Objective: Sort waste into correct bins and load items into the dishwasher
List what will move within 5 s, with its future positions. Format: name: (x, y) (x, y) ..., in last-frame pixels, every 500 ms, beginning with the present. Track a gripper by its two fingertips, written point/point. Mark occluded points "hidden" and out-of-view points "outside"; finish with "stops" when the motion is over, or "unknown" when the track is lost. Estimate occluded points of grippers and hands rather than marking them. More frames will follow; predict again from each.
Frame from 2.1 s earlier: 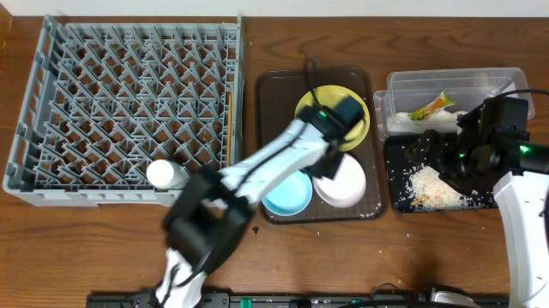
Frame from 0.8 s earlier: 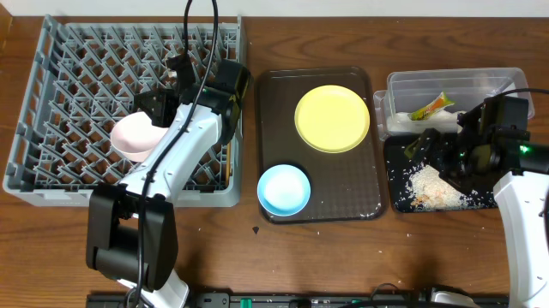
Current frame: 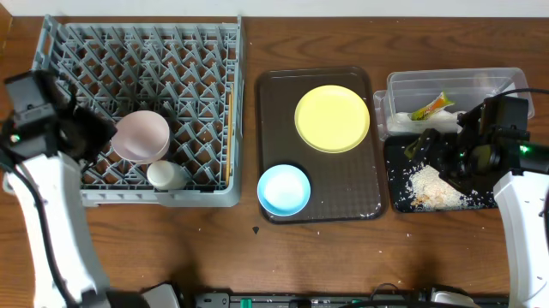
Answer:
pink bowl: (141, 137) (145, 134) (144, 135) (137, 129) (141, 121) (160, 111) (175, 107) (175, 104) (160, 104) (167, 103) hidden
left gripper: (117, 130)/(112, 134) (129, 142)/(123, 145) (134, 152)/(127, 155) (132, 147)/(125, 151) (141, 136)/(135, 141) (143, 111)/(147, 114) (156, 101)/(162, 104) (158, 95)/(163, 98) (139, 100)/(145, 103) (146, 103)/(152, 105) (161, 105)/(169, 108)

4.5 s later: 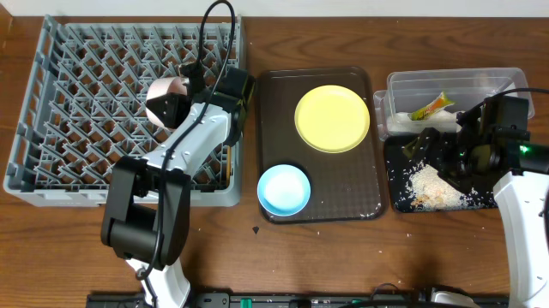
pink bowl: (167, 103) hidden hidden hidden (195, 121) (195, 121) (195, 121) (195, 121) hidden hidden (195, 121)
light blue bowl: (284, 190) (284, 190) (284, 190) (290, 190) (296, 189) (304, 189) (309, 190) (292, 184) (194, 134) (130, 104) (120, 107)
left gripper: (146, 103)/(152, 105) (161, 105)/(169, 108) (176, 108)/(186, 111) (231, 149)/(247, 153) (300, 186)/(311, 189) (309, 194)/(312, 195) (299, 193)/(293, 192) (277, 185)/(269, 185) (177, 133)/(178, 135) (114, 99)/(119, 102) (106, 97)/(111, 99)

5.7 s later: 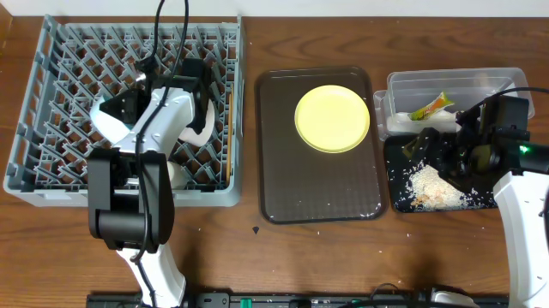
light blue bowl: (113, 118) (123, 114) (126, 112) (129, 104) (128, 94) (125, 113) (126, 122) stops
left gripper: (99, 106)/(105, 103) (115, 97)/(120, 94) (123, 94)/(129, 90) (130, 91)/(136, 89) (131, 88)/(137, 88) (134, 88)/(139, 81) (121, 80)/(128, 76) (126, 90)/(132, 86) (143, 144)/(137, 149) (162, 170)/(157, 179) (190, 155)/(184, 177)
right gripper: (403, 151)/(408, 157) (403, 151)/(408, 157) (403, 151)/(408, 157) (403, 151)/(408, 157) (403, 151)/(408, 157) (403, 151)/(408, 157) (403, 151)/(408, 157) (396, 150)/(401, 157) (364, 146)/(368, 151) (338, 139)/(342, 145) (339, 139)/(343, 144)

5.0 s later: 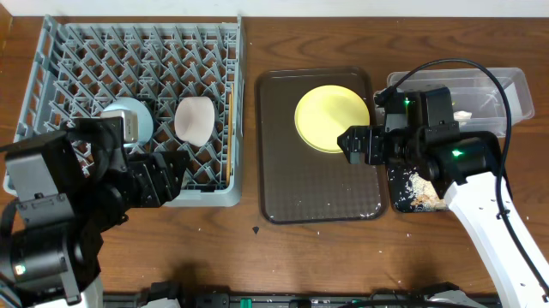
yellow plate: (332, 119) (332, 119) (326, 122) (316, 127) (308, 131) (297, 135) (254, 134) (192, 125) hidden hidden hidden
left gripper: (188, 156)/(182, 177) (219, 153)/(214, 171) (232, 151)/(229, 168) (240, 145)/(238, 159) (258, 135)/(255, 144) (268, 130)/(265, 135) (240, 125)/(240, 129) (195, 100)/(200, 102) (203, 73)/(209, 75) (215, 58)/(221, 59) (217, 60)/(223, 61)
right gripper: (338, 139)/(342, 145) (337, 142)/(341, 147) (330, 144)/(336, 149) (332, 138)/(337, 143) (335, 129)/(339, 133) (331, 121)/(335, 124) (326, 123)/(331, 126) (340, 132)/(344, 135) (342, 133)/(346, 136) (342, 136)/(346, 139) (341, 138)/(345, 140)

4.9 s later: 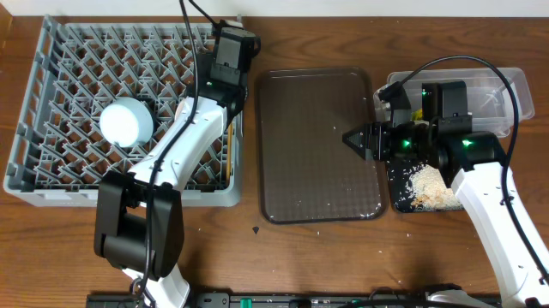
left gripper: (216, 60)/(222, 61) (219, 64)/(229, 66) (210, 75)/(232, 79) (204, 98)/(226, 106) (205, 115)/(211, 131) (205, 122)/(205, 141) (205, 122)/(205, 141) (205, 122)/(205, 141) (193, 126)/(201, 141) (163, 136)/(190, 141) (133, 145)/(179, 141)
right gripper: (342, 137)/(346, 139) (337, 141)/(341, 144) (339, 142)/(342, 144) (345, 140)/(358, 139) (356, 138)/(393, 126) (374, 162)/(424, 138) (382, 187)/(432, 163) (375, 188)/(423, 168) stops

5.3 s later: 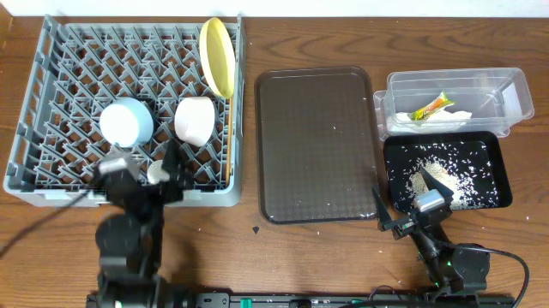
left gripper: (115, 151)/(172, 141) (123, 182)/(169, 165) (130, 188)/(176, 168) stops

